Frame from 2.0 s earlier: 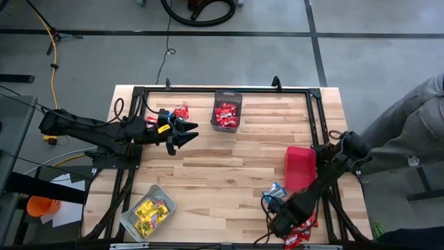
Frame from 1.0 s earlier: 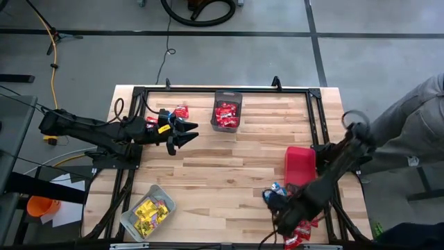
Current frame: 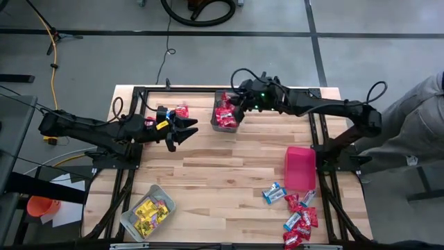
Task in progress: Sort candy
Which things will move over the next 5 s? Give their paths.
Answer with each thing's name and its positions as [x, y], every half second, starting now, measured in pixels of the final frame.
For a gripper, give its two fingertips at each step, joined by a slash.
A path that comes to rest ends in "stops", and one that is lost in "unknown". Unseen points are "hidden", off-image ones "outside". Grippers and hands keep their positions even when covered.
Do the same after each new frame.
red candy packet: [225, 101] [223, 104] [224, 108] [224, 110] [225, 111] [227, 111] stops
robot's left gripper: [198, 122]/[198, 129] [198, 122]/[198, 129] [198, 122]/[198, 129] [198, 122]/[198, 129] [198, 122]/[198, 129] [198, 121]/[199, 128] [198, 121]/[200, 129] [179, 100]/[187, 104] [176, 106]/[184, 109] [178, 110]/[183, 112] [185, 106]/[185, 106]
robot's right gripper: [228, 101]/[228, 101] [225, 102]/[229, 99] [235, 113]/[243, 107] [235, 110]/[244, 106] [241, 116]/[251, 110] [243, 109]/[253, 103] [252, 115]/[260, 106] [254, 124]/[263, 115] [263, 127]/[272, 118] stops

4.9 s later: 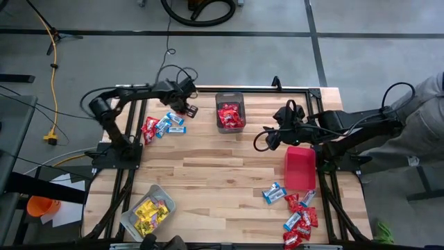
red candy packet: [181, 110] [211, 108] [229, 109] [231, 111] stops
red candy packet: [293, 203] [293, 203] [293, 203] [293, 203] [293, 203] [293, 203] [293, 203] [291, 204] [276, 194] [249, 137] [231, 105]
robot's left gripper: [182, 111]/[182, 111] [211, 96]/[211, 96] [227, 104]/[227, 104] [228, 112]/[230, 113] [223, 110]/[226, 115] [200, 112]/[201, 118] [198, 109]/[199, 114] [198, 110]/[199, 115] [195, 102]/[196, 107] [193, 95]/[193, 100] [193, 99]/[192, 104]
robot's right gripper: [264, 127]/[273, 118] [263, 120]/[274, 112] [263, 120]/[273, 112] [263, 120]/[273, 112] [263, 152]/[270, 142] [286, 202]/[296, 197] [289, 206]/[300, 203] [293, 207]/[297, 205] [278, 197]/[278, 196] [236, 126]/[236, 125] [231, 107]/[233, 106]

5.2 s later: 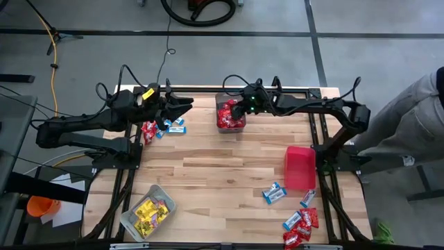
red candy packet: [148, 136] [148, 136] [148, 136] [148, 136] [148, 136] [147, 138] hidden [208, 107] [234, 110] stops
robot's left gripper: [194, 100]/[192, 105] [194, 101]/[193, 106] [198, 112]/[199, 117] [159, 123]/[165, 126] [145, 134]/[152, 136] [145, 142]/[149, 143] [163, 122]/[164, 122] [206, 111]/[206, 111] [230, 112]/[231, 114] [225, 110]/[230, 115] [212, 112]/[215, 117]
robot's right gripper: [229, 109]/[235, 105] [228, 111]/[235, 106] [244, 97]/[250, 90] [247, 100]/[254, 93] [247, 101]/[254, 94] [247, 100]/[254, 93] [247, 100]/[254, 93] [246, 84]/[250, 78] [246, 83]/[250, 77] [246, 90]/[248, 84] [272, 171]/[274, 165]

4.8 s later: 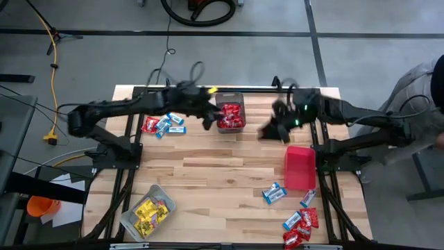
red candy packet: [292, 240] [292, 240] [292, 240] [292, 241] [293, 241] [277, 205] [251, 144] [234, 103] [232, 105] [229, 112] [229, 112]
robot's left gripper: [221, 110]/[224, 115] [205, 114]/[206, 119] [205, 114]/[206, 119] [205, 114]/[206, 119] [205, 115]/[206, 120] [205, 112]/[206, 117] [196, 104]/[195, 110] [195, 101]/[195, 106] stops
robot's right gripper: [257, 138]/[257, 132] [287, 206]/[293, 198] [290, 238]/[301, 231] [286, 240]/[298, 235] [285, 241]/[295, 236] [285, 236]/[286, 235] [243, 159]/[243, 158] [232, 102]/[232, 102] [230, 106]/[234, 103] [231, 103]/[236, 98] [234, 129]/[233, 121]

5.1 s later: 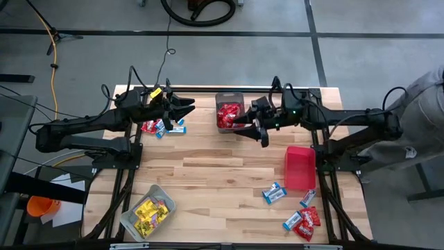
robot's left gripper: [195, 101]/[195, 106] [197, 104]/[198, 107] [165, 108]/[172, 112] [147, 121]/[154, 124] [146, 124]/[153, 126] [149, 127]/[153, 127] [158, 105]/[158, 105] [153, 109]/[154, 109] [149, 114]/[156, 115] [149, 119]/[157, 121] [150, 125]/[159, 126]

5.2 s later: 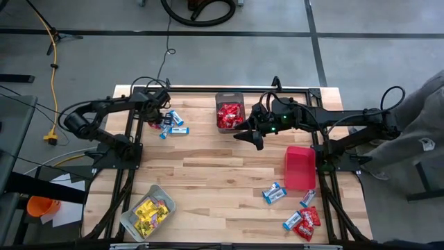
red candy packet: [155, 121] [160, 111] [176, 103] [195, 111] [210, 110] [224, 110] [235, 112] [234, 111] stops
robot's left gripper: [153, 124]/[156, 124] [156, 115]/[156, 115] [177, 93]/[177, 93] [201, 126]/[201, 126] [203, 128]/[203, 128] [217, 124]/[217, 124] [236, 112]/[236, 112] [229, 113]/[233, 118] [220, 105]/[223, 111] [192, 106]/[193, 112] [188, 99]/[188, 106]
robot's right gripper: [234, 137]/[235, 129] [234, 136]/[235, 129] [232, 131]/[233, 123] [230, 126]/[230, 118] [230, 126]/[230, 118] [234, 122]/[233, 114] [243, 115]/[242, 106] [242, 117]/[241, 108] [246, 137]/[246, 130] [282, 194]/[287, 187] [306, 234]/[313, 225]

